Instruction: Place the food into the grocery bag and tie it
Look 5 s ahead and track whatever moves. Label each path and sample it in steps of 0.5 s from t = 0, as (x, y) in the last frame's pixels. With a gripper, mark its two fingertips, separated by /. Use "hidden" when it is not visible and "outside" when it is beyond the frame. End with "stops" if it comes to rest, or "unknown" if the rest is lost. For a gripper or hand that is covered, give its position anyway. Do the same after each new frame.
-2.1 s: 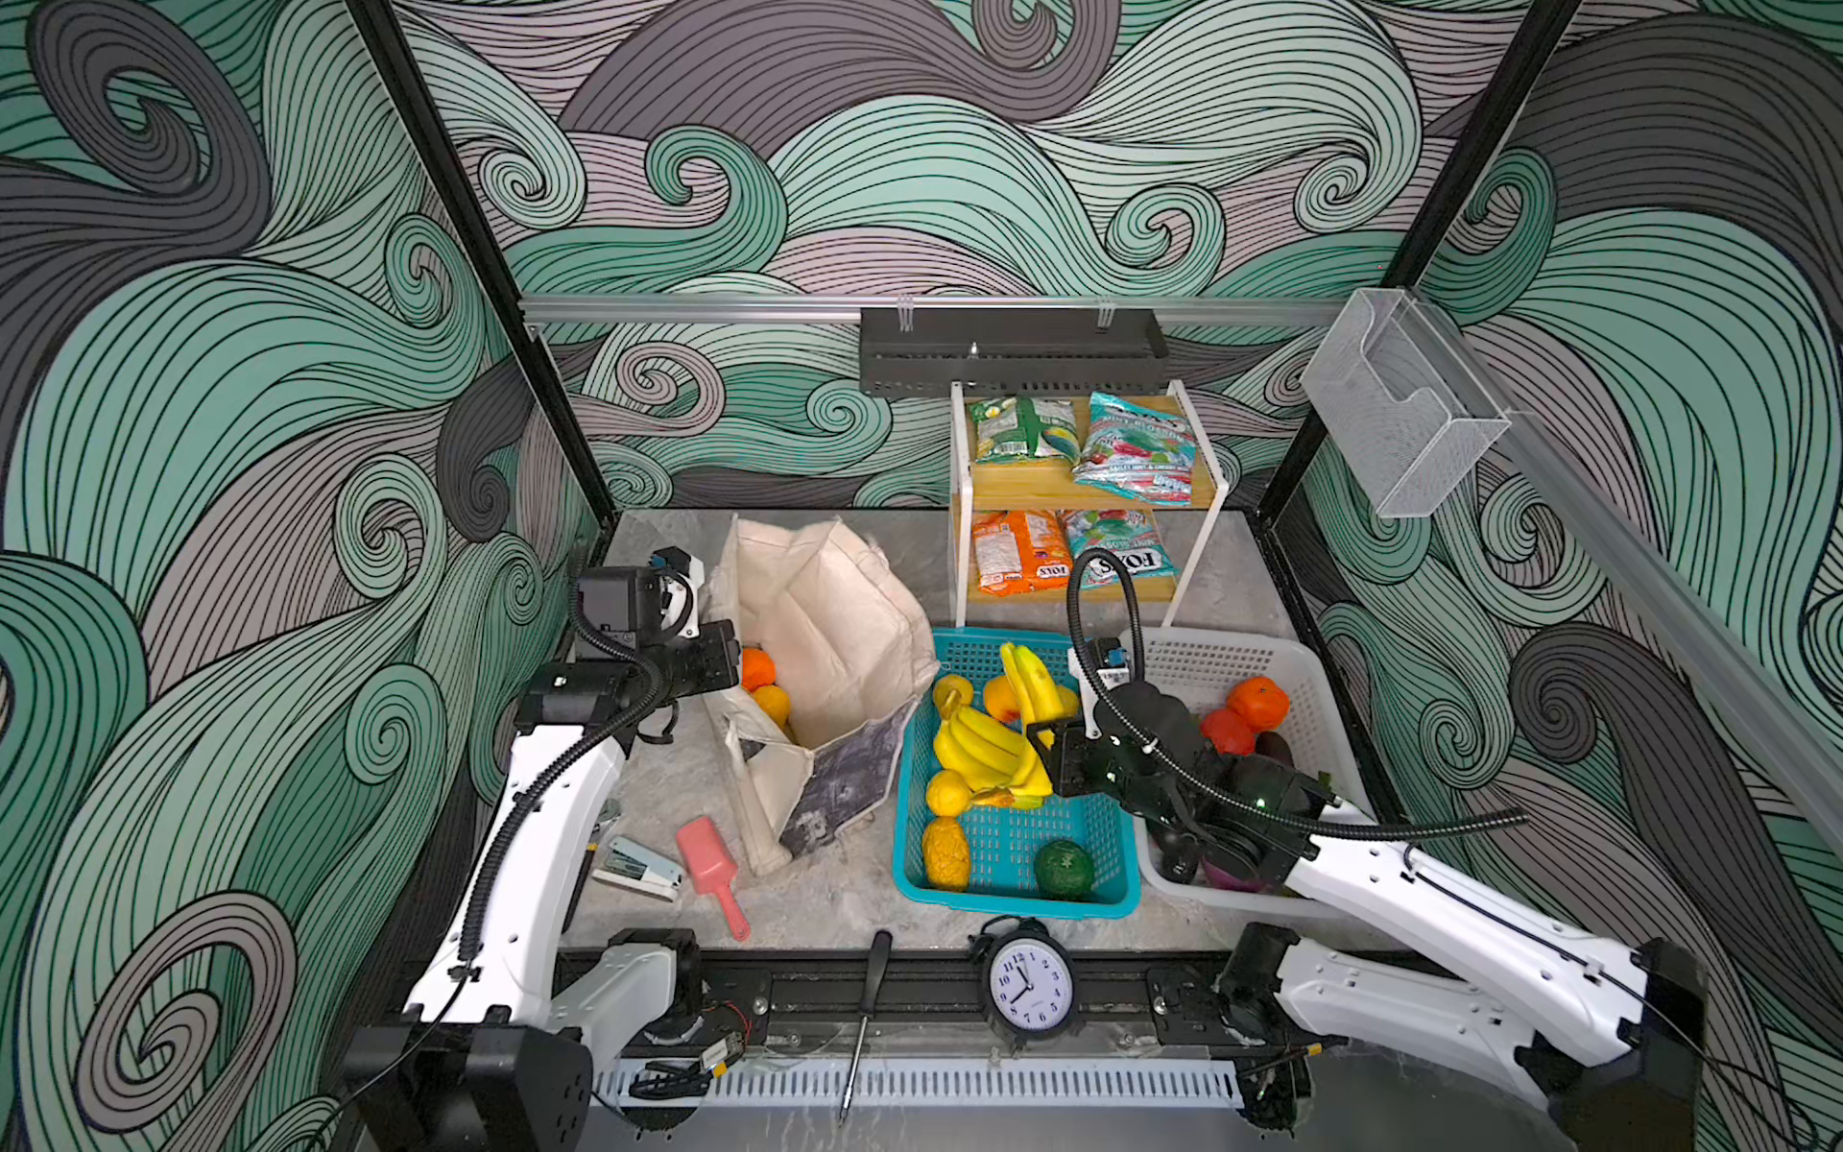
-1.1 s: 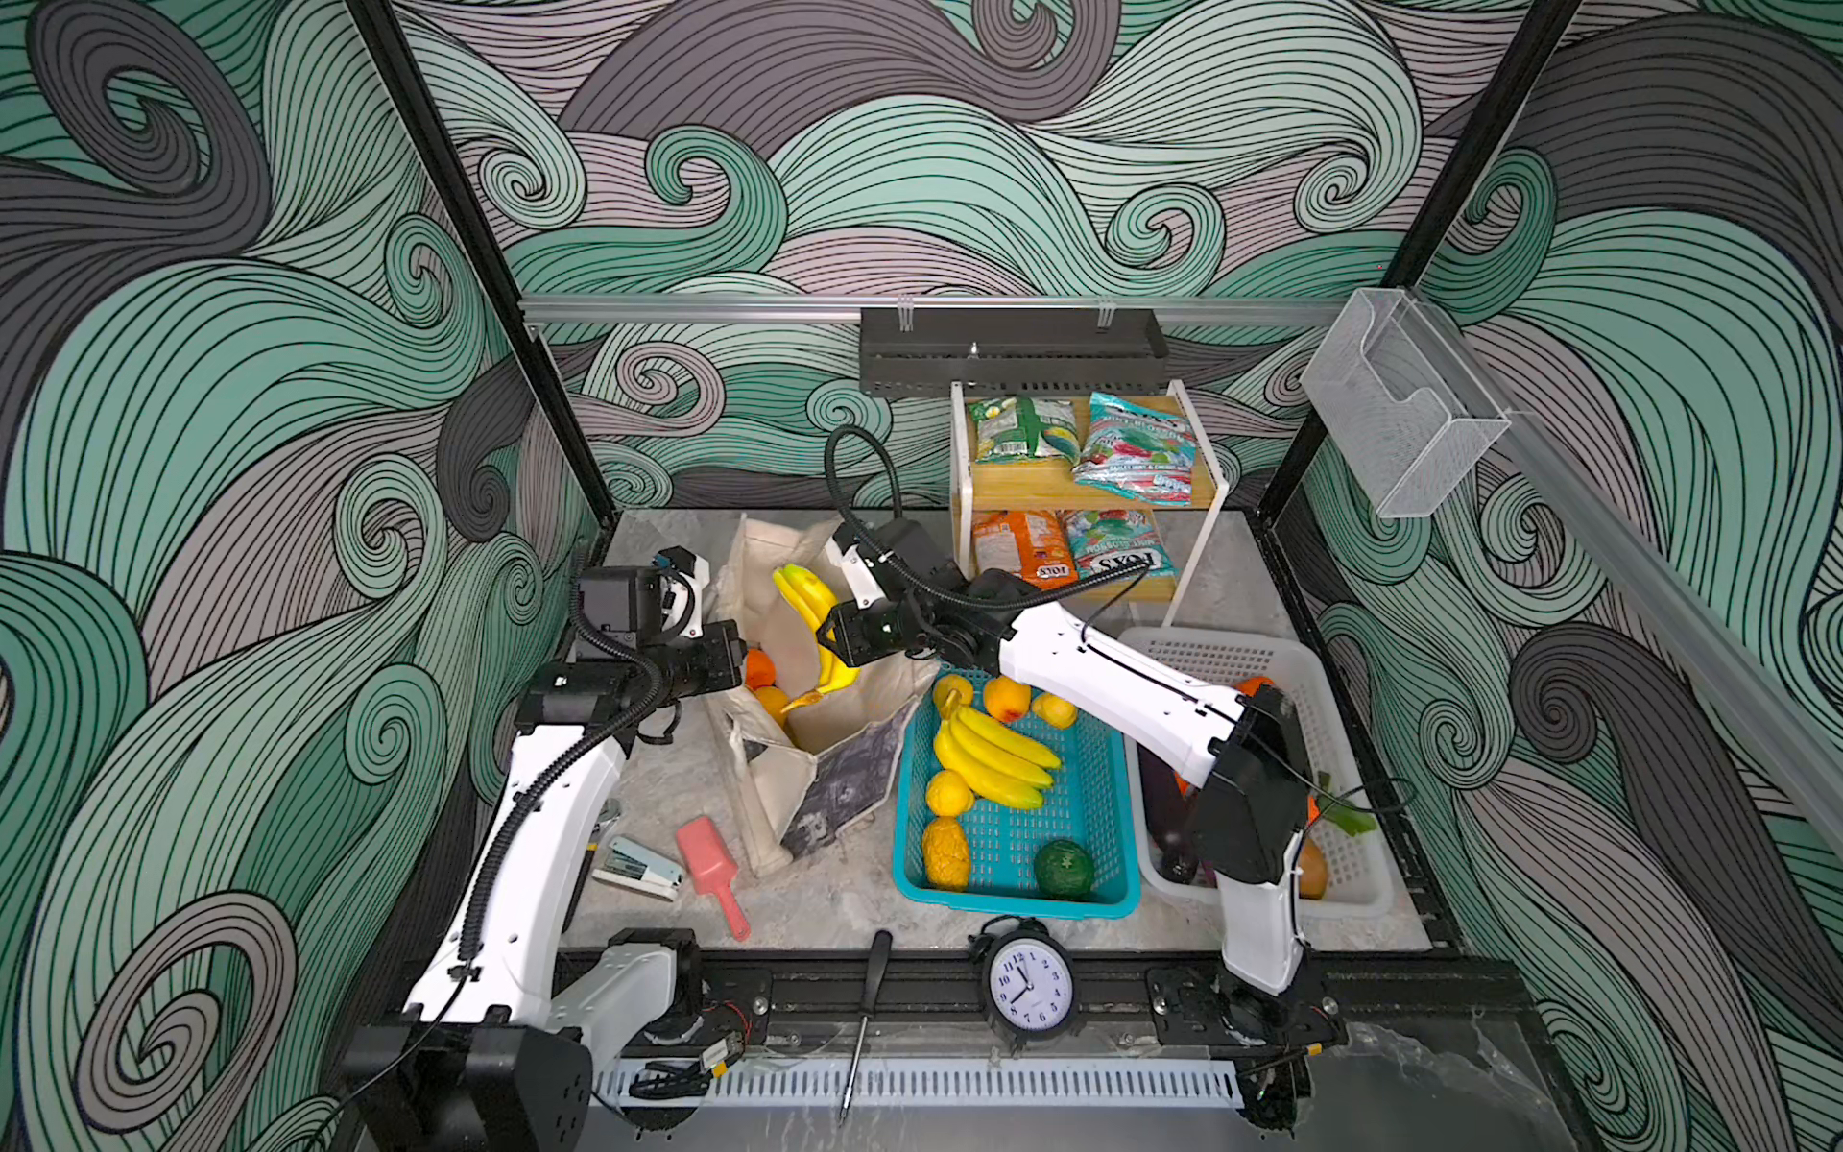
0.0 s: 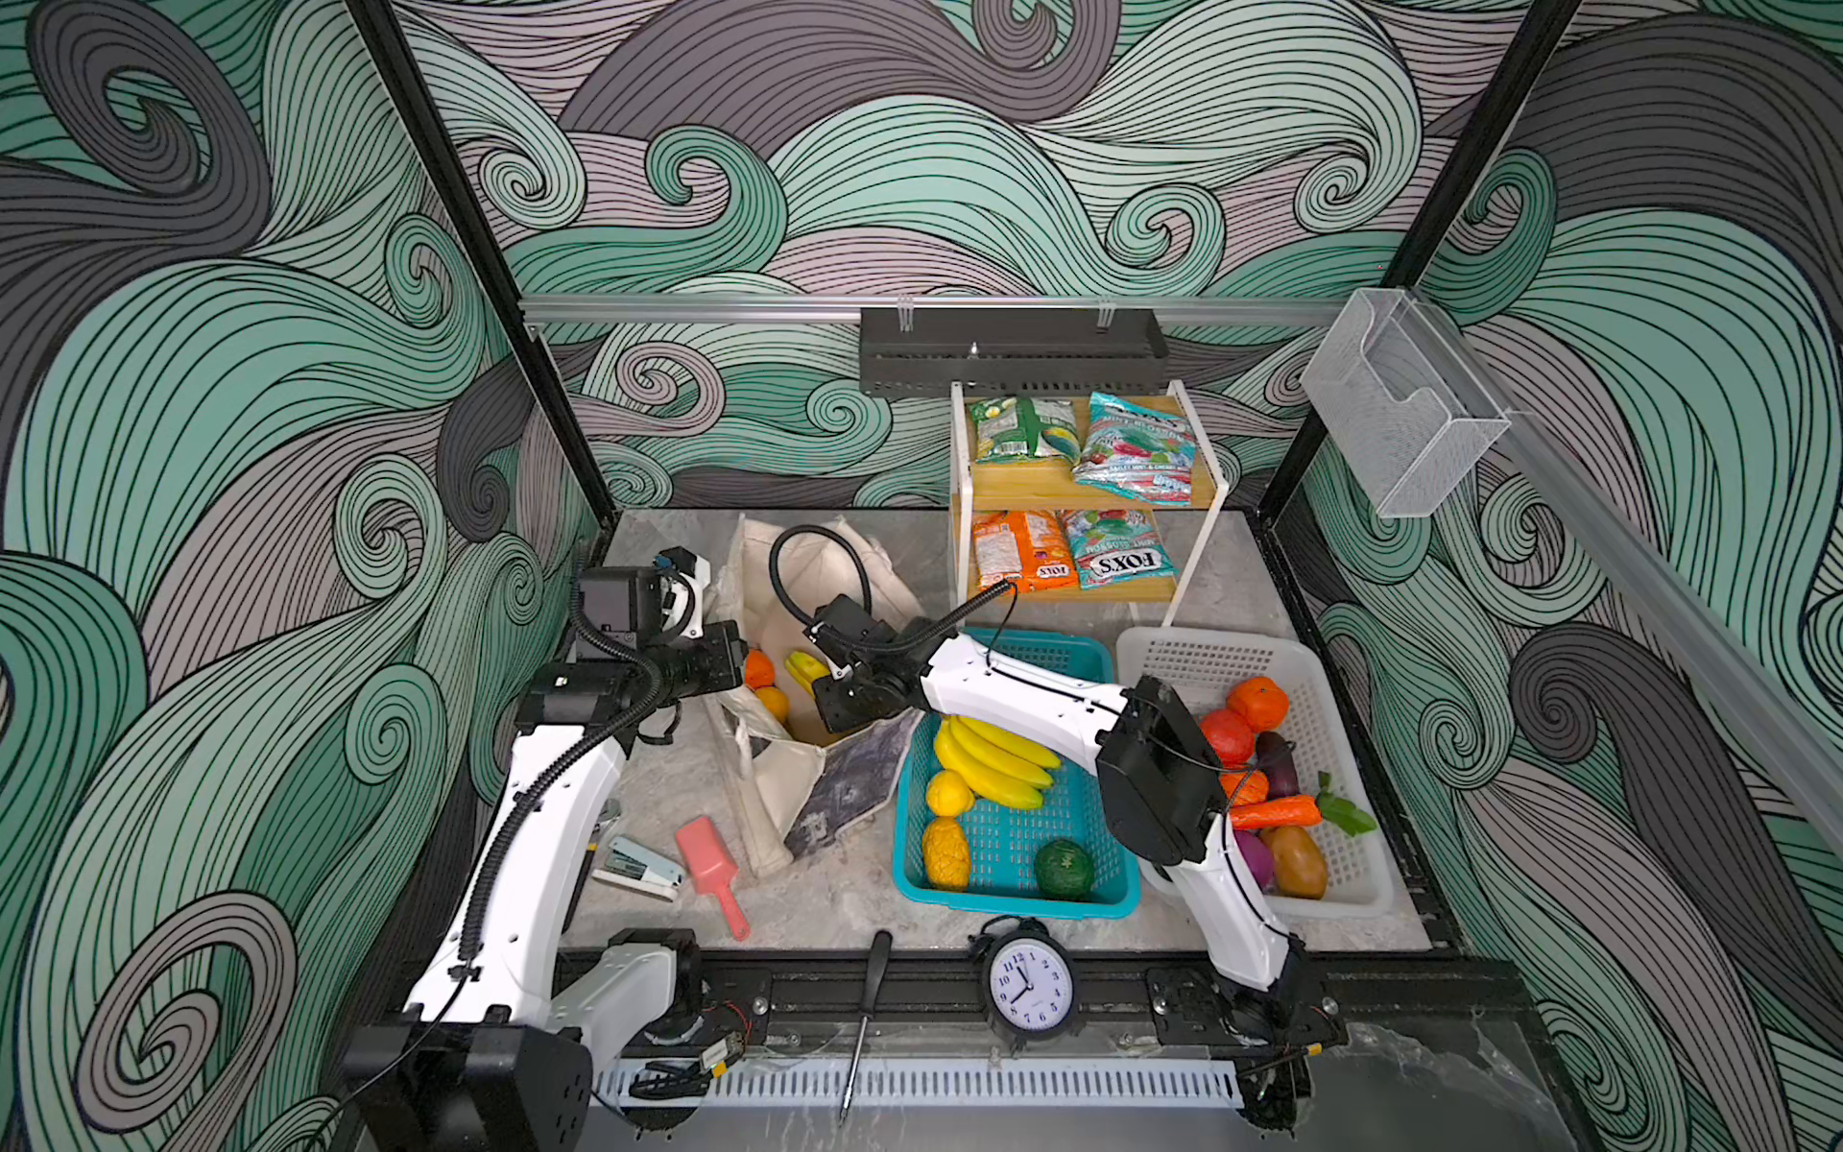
cream canvas grocery bag: (818, 685) (818, 685) (818, 685) (817, 685) (813, 684) (809, 683) (807, 643) stops
orange fruit: (755, 668) (755, 668) (755, 668) (755, 669) (758, 673) (760, 677) (786, 636) (805, 646) stops
round yellow fruit: (769, 706) (769, 706) (769, 706) (769, 707) (772, 712) (775, 717) (791, 685) stops
robot's left gripper: (745, 649)/(746, 649) (745, 649)/(746, 649) (745, 649)/(746, 649) (745, 649)/(745, 649) (744, 649)/(744, 649) (729, 645)/(730, 645) (715, 590)/(716, 590) (706, 609)/(747, 598) (697, 642)/(735, 631) (649, 642)/(706, 620) (707, 641)/(707, 641)
robot's right gripper: (826, 712)/(845, 705) (817, 723)/(853, 710) (803, 667)/(873, 645) (899, 652)/(955, 641) (893, 658)/(914, 656) (894, 640)/(897, 640) (918, 614)/(922, 613) (901, 631)/(904, 631) stops

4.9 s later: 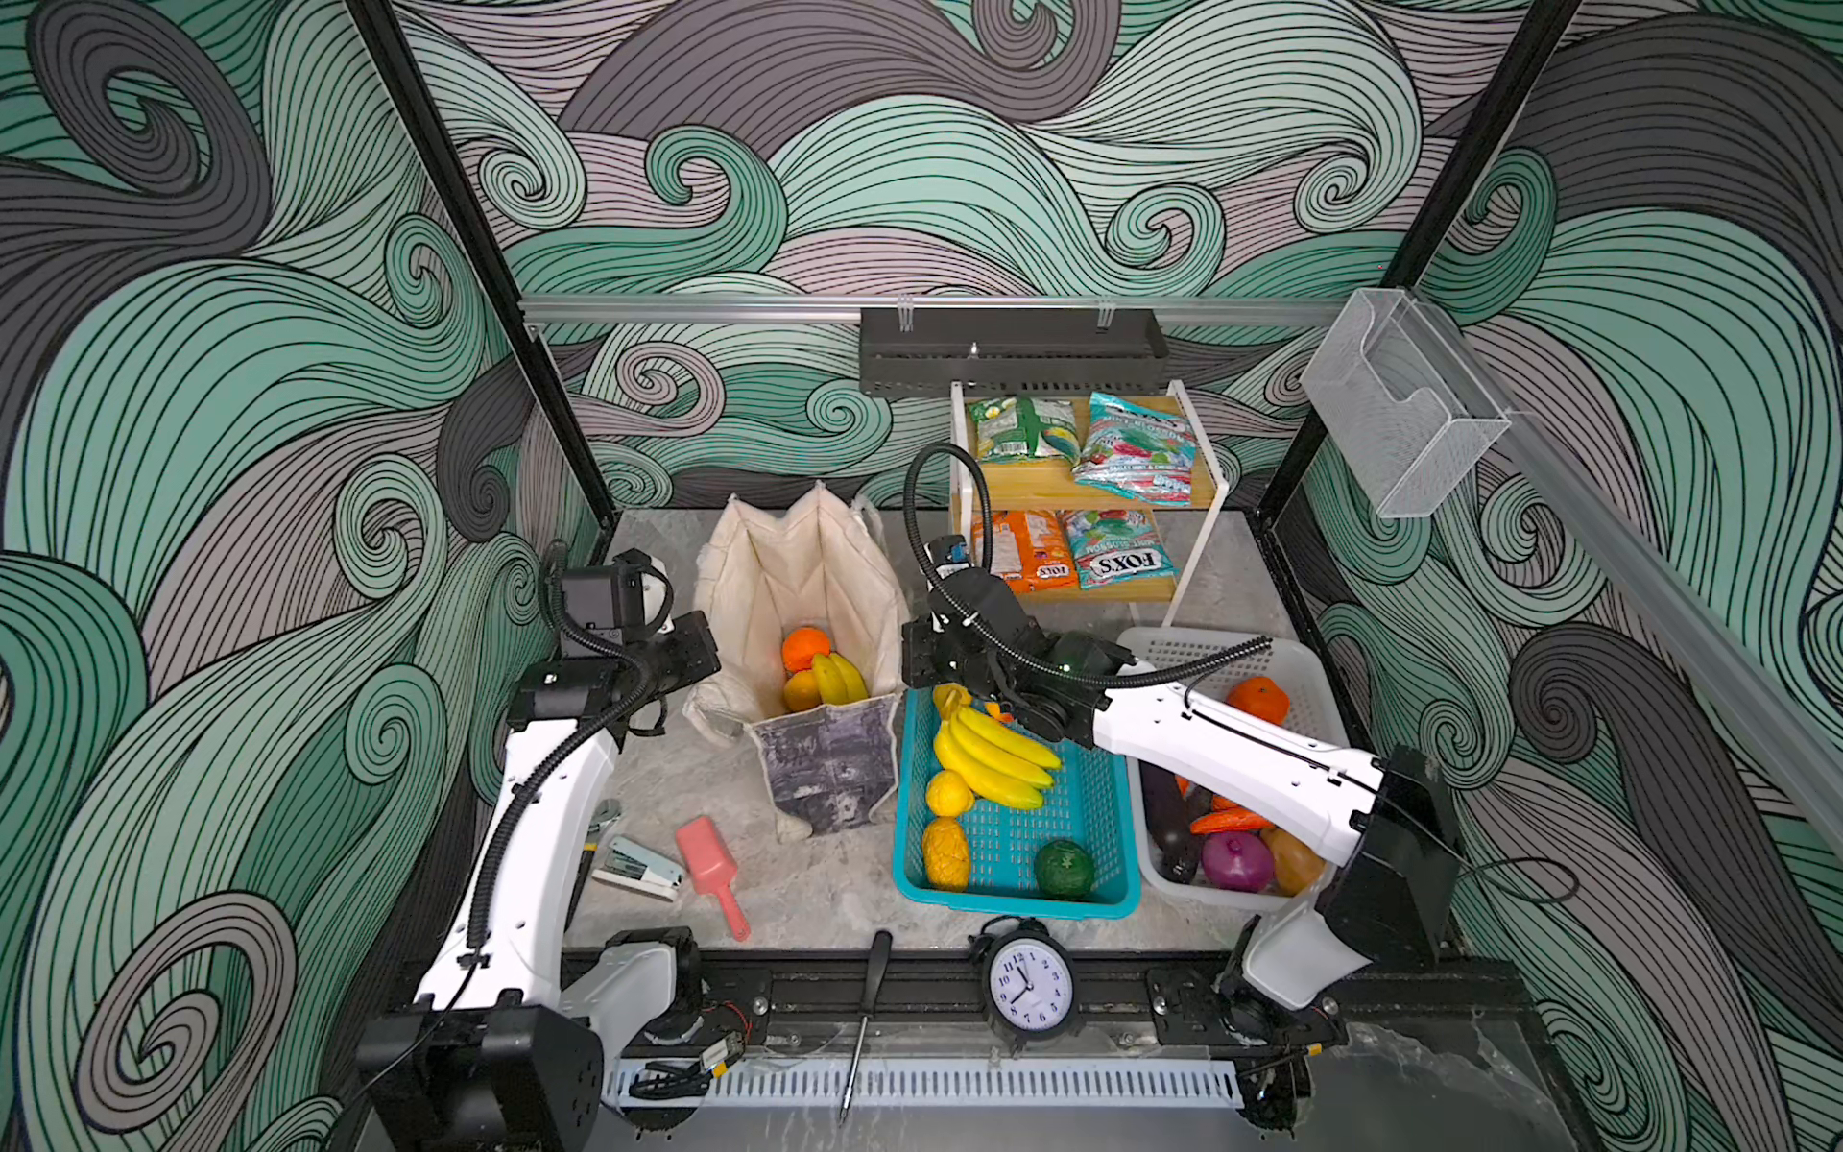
robot's right gripper: (905, 630)/(908, 630) (879, 636)/(923, 626) (997, 538)/(1074, 534) (1059, 497)/(1135, 501) (1013, 434)/(1081, 444) (1044, 434)/(1103, 457) (1059, 425)/(1097, 447) (1057, 440)/(1080, 465) (1063, 429)/(1077, 452) (1051, 437)/(1065, 465) (1043, 437)/(1060, 471)

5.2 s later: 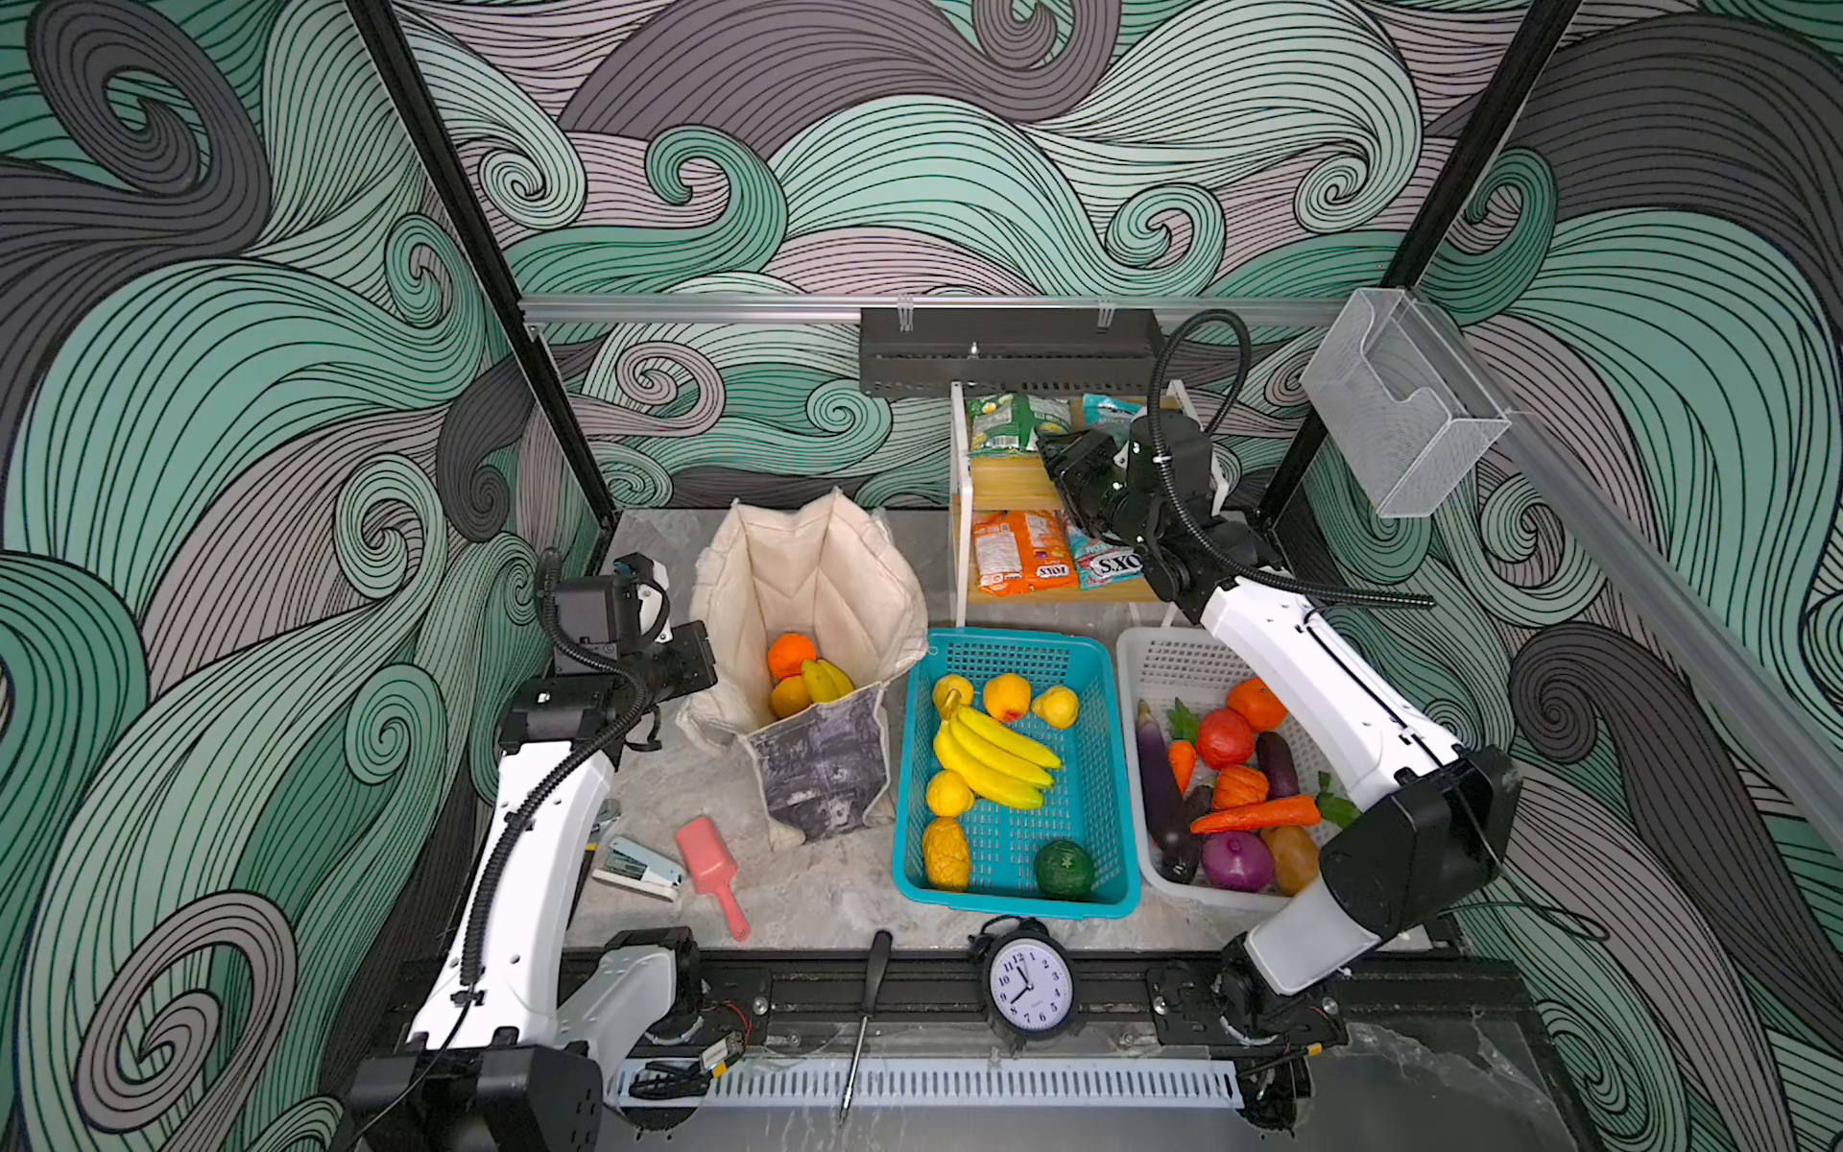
green snack packet: (1019, 423) (1022, 426) (1012, 438) (997, 459) (961, 517) (881, 576) (797, 635) (788, 610) (800, 632) (807, 645) (812, 645)
robot's right gripper: (1043, 439)/(1057, 468) (1048, 448)/(1048, 450) (1034, 408)/(1034, 409) (1013, 433)/(1015, 433) (977, 482)/(978, 482) (867, 593)/(868, 592) (807, 604)/(809, 603) (795, 575)/(796, 575) (808, 620)/(823, 618) (811, 605)/(867, 596) (902, 600)/(968, 597)

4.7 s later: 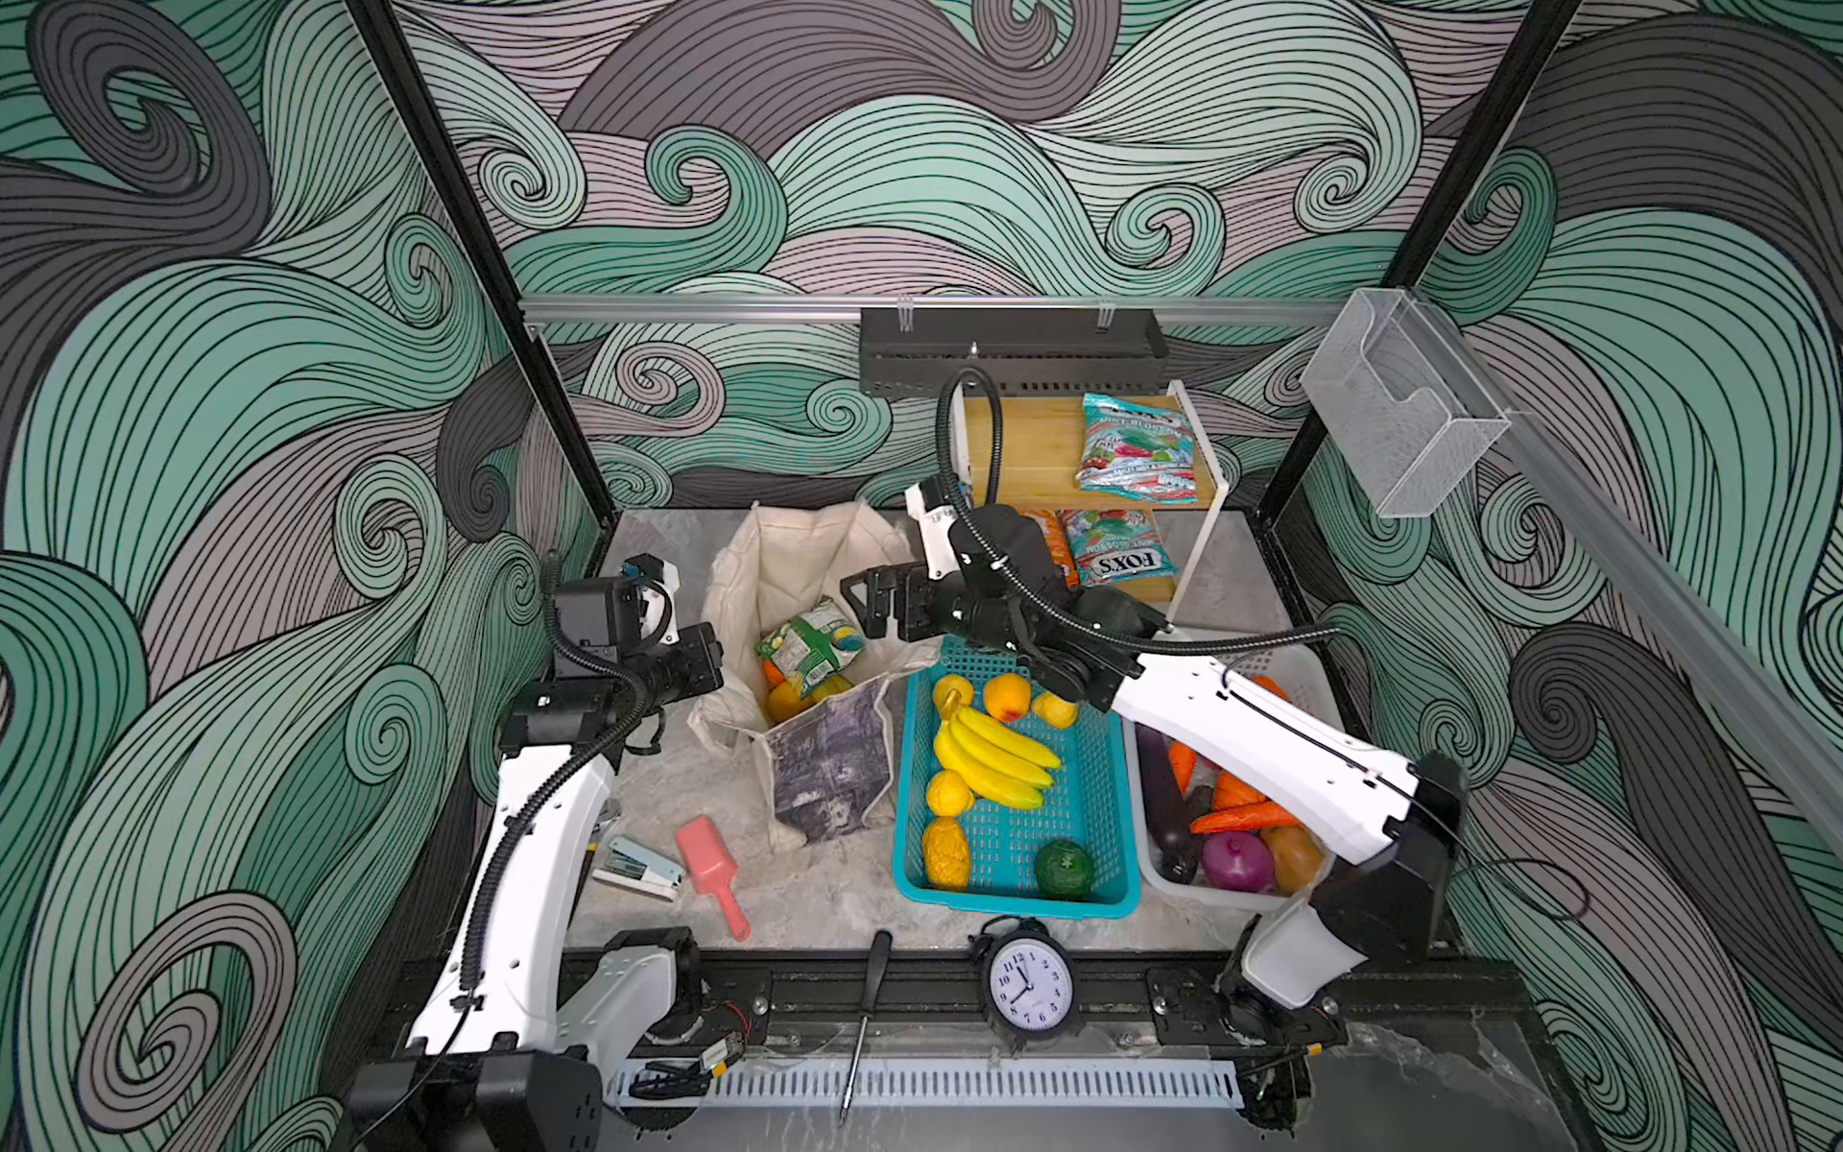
robot's left gripper: (718, 649)/(719, 649) (718, 650)/(719, 650) (702, 648)/(703, 647) (676, 636)/(677, 635) (696, 647)/(697, 647) stops
robot's right gripper: (845, 585)/(915, 573) (899, 637)/(948, 635) (913, 628)/(916, 627) (922, 623)/(925, 623) (879, 633)/(917, 628) (1044, 498)/(1117, 503) (1186, 476)/(1230, 502) (1181, 480)/(1206, 502) (1183, 476)/(1199, 493) (1182, 478)/(1191, 487) (1175, 480)/(1176, 481)

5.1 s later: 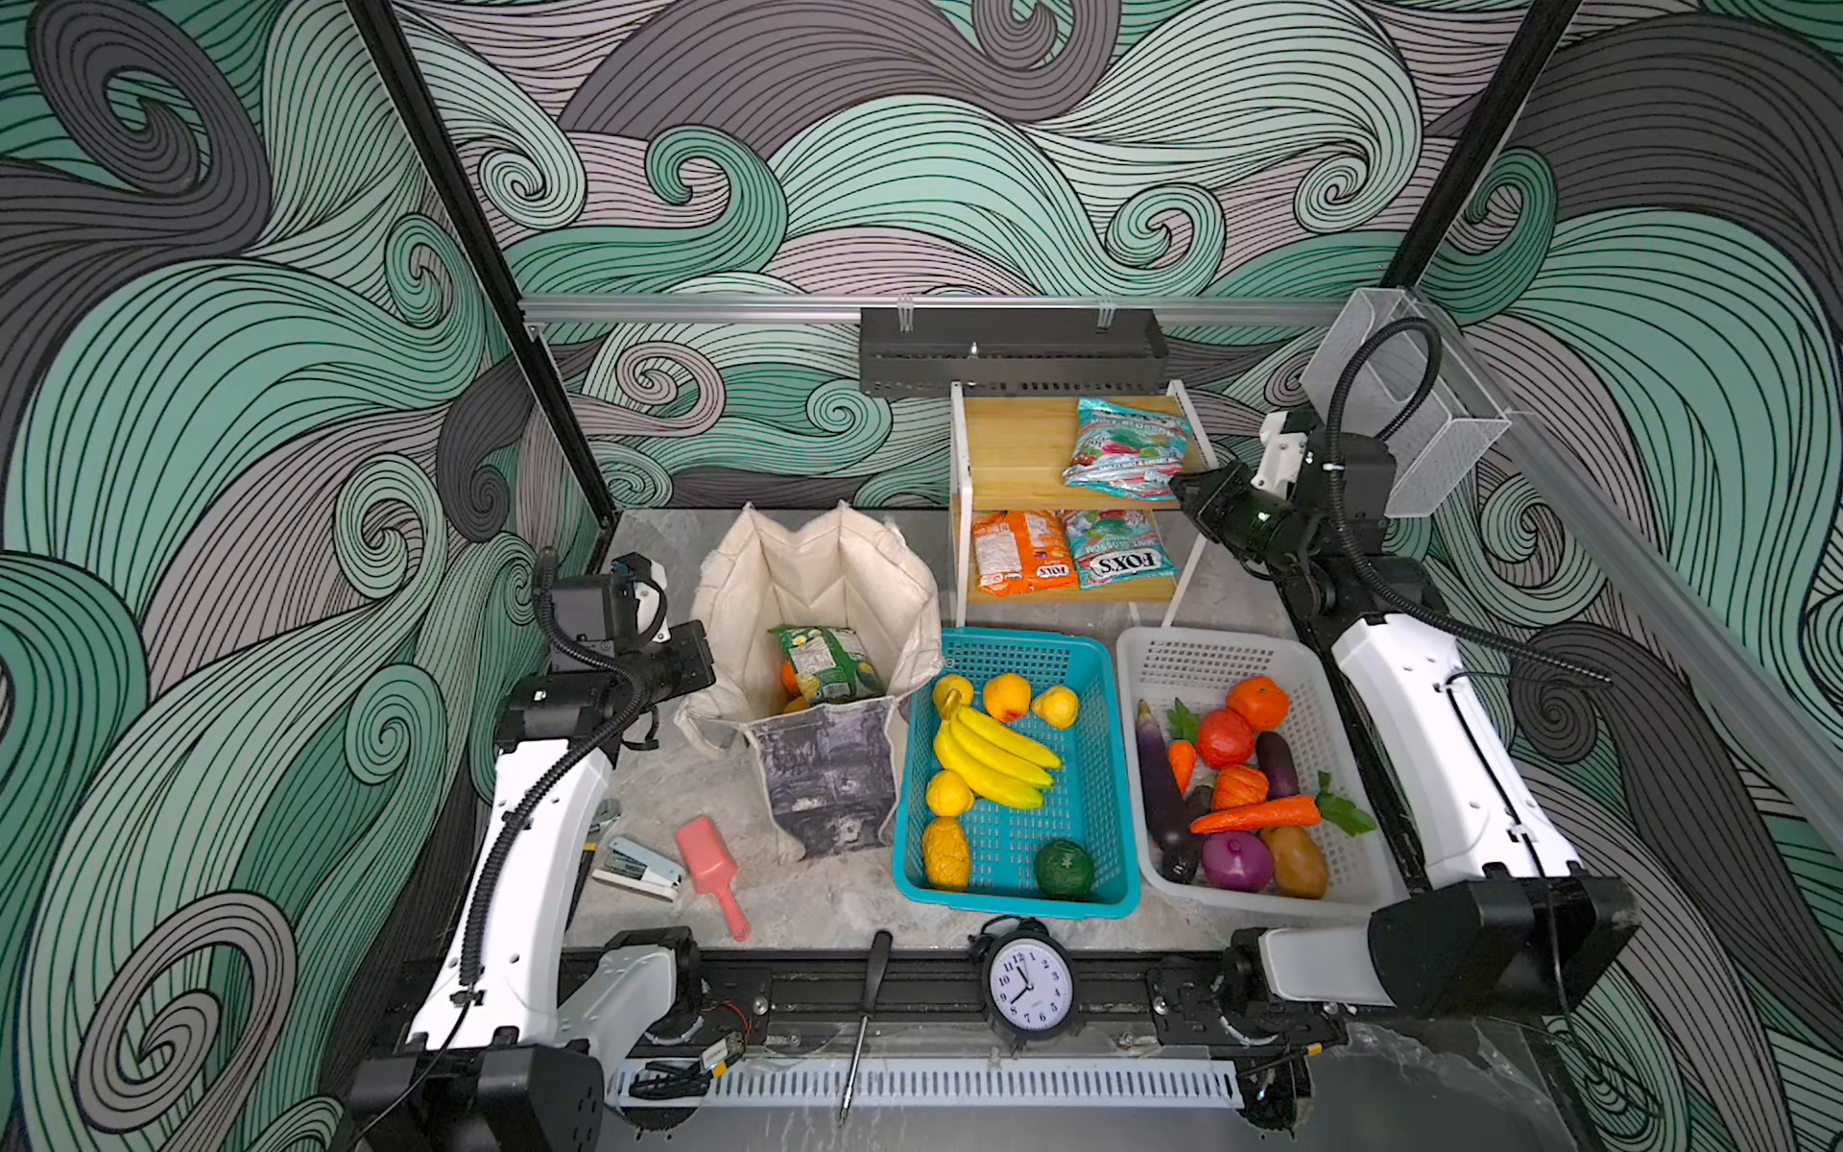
teal and red candy packet: (1129, 449) (1125, 449) (1117, 452) (1089, 467) (1000, 520) (855, 613) (803, 675) (815, 706) hidden hidden hidden
robot's right gripper: (1175, 480)/(1176, 481) (1163, 481)/(1171, 490) (1159, 481)/(1160, 482) (1123, 445)/(1124, 446) (1029, 486)/(1031, 486) (863, 578)/(865, 578) (799, 660)/(801, 659) (822, 696)/(824, 696) (830, 707)/(859, 700) (871, 667)/(942, 648) (933, 671)/(957, 669)

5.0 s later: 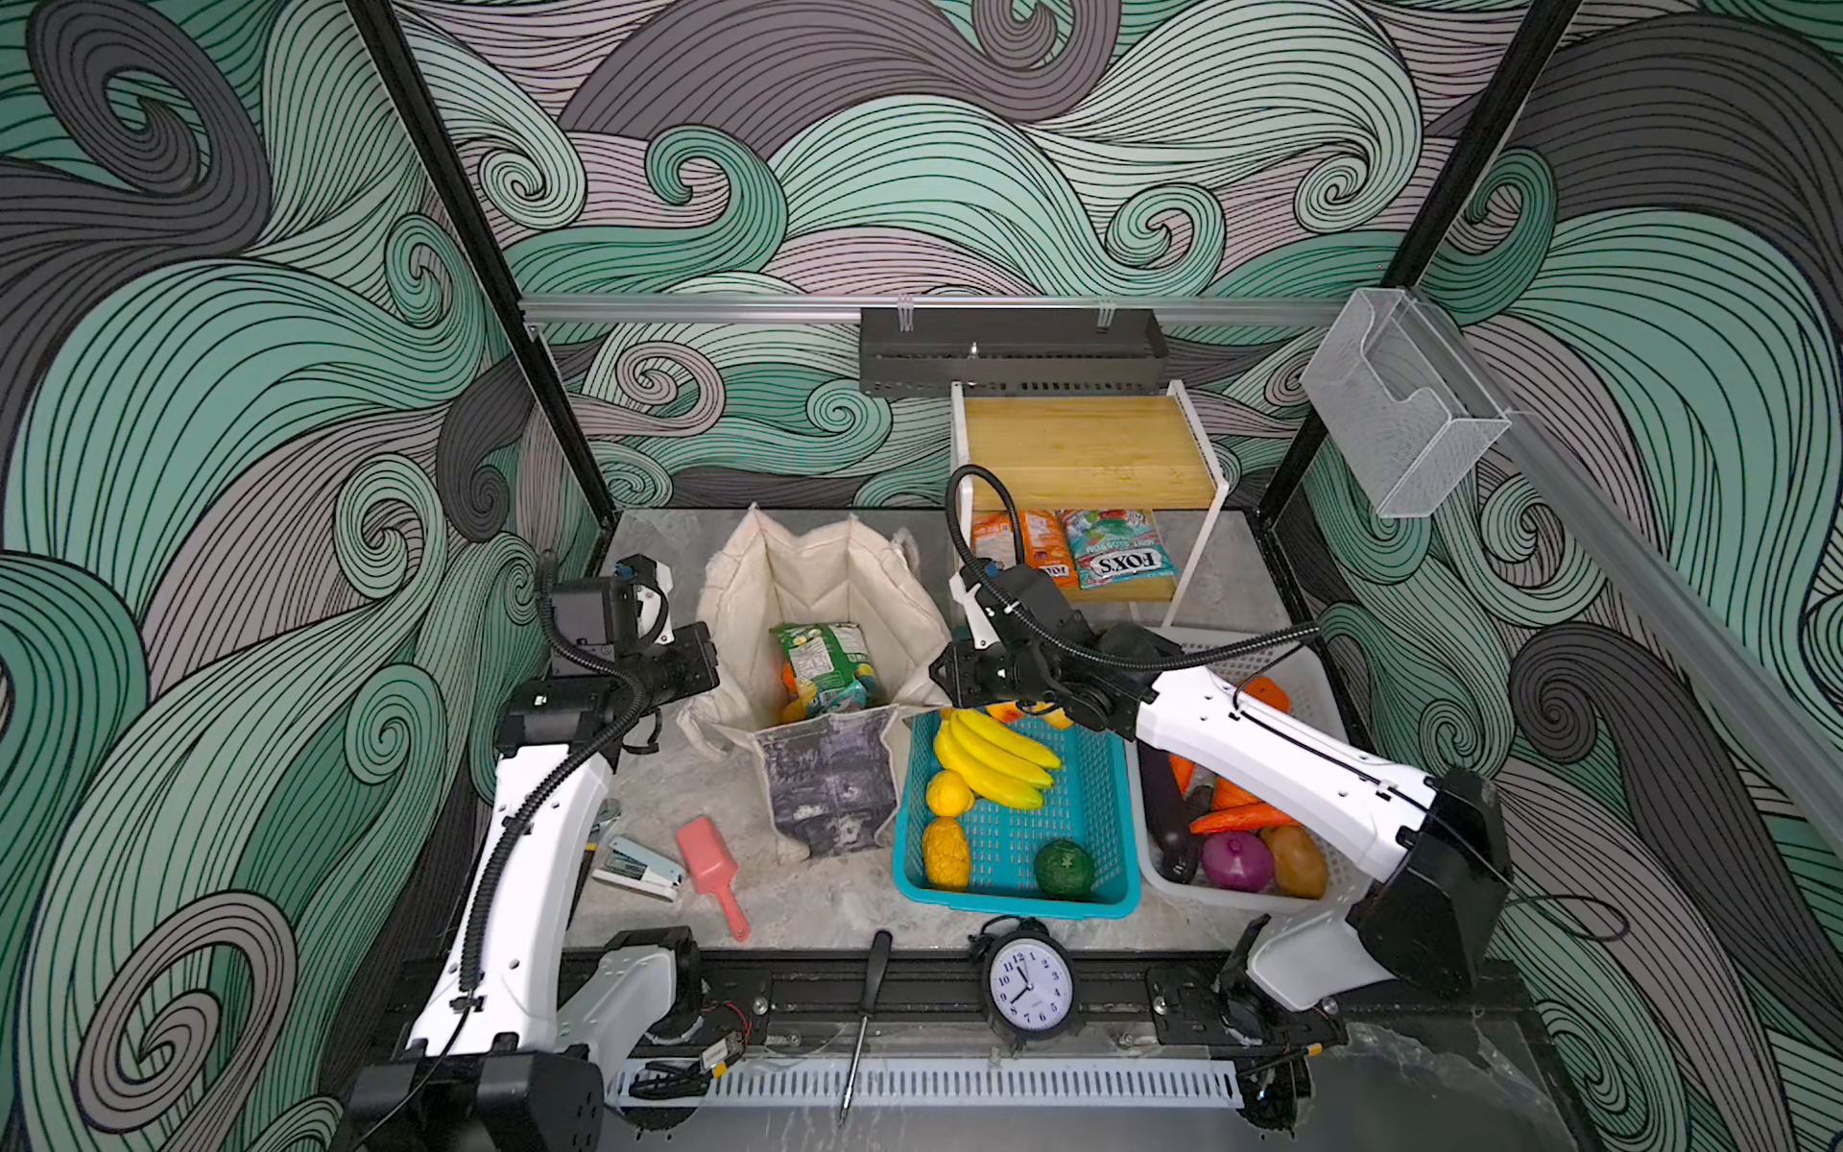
robot's left gripper: (712, 651)/(713, 650) (700, 608)/(701, 607) (705, 630)/(706, 630) (711, 649)/(712, 649) stops
robot's right gripper: (932, 672)/(948, 670) (901, 619)/(904, 619) (887, 636)/(889, 636) (886, 634)/(916, 631) (969, 605)/(1036, 596) (1077, 638)/(1148, 644) (1136, 735)/(1197, 759) (1151, 768)/(1188, 792) (1148, 788)/(1179, 810) (1142, 784)/(1174, 808) (1149, 774)/(1175, 793)

